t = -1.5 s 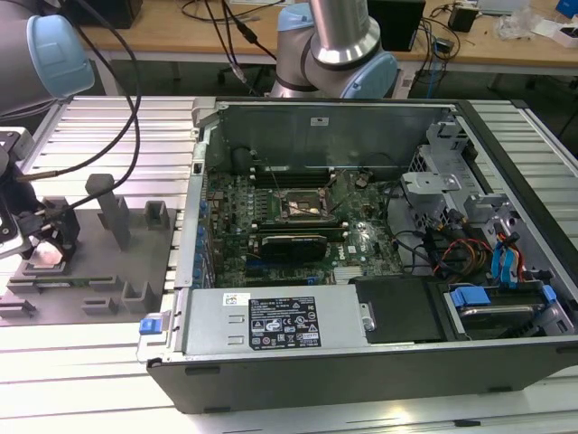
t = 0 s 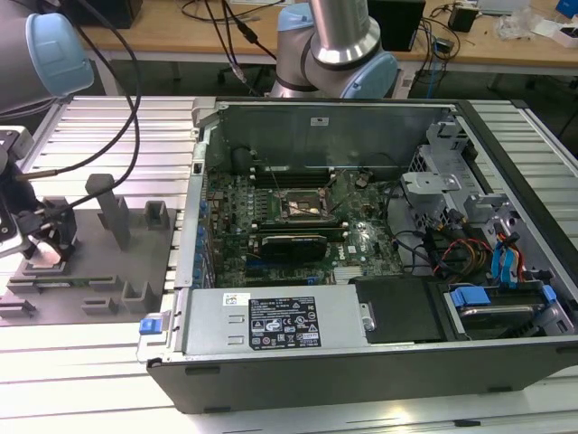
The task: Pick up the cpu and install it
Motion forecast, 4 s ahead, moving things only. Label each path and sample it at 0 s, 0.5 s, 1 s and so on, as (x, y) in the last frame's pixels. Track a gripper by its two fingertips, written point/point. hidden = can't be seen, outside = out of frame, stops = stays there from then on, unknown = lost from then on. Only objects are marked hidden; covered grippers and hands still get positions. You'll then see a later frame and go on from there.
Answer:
silver square CPU: (47, 254) (42, 249) (38, 244) (33, 239) (28, 233) (22, 227) (16, 220) (11, 213) (6, 208)
gripper: (66, 255)/(36, 255) (61, 247)/(30, 248) (57, 242)/(25, 242) (53, 237)/(21, 237) (51, 234)/(18, 234) (47, 228)/(14, 228) (42, 222)/(8, 222) (37, 215)/(2, 215) (32, 207)/outside

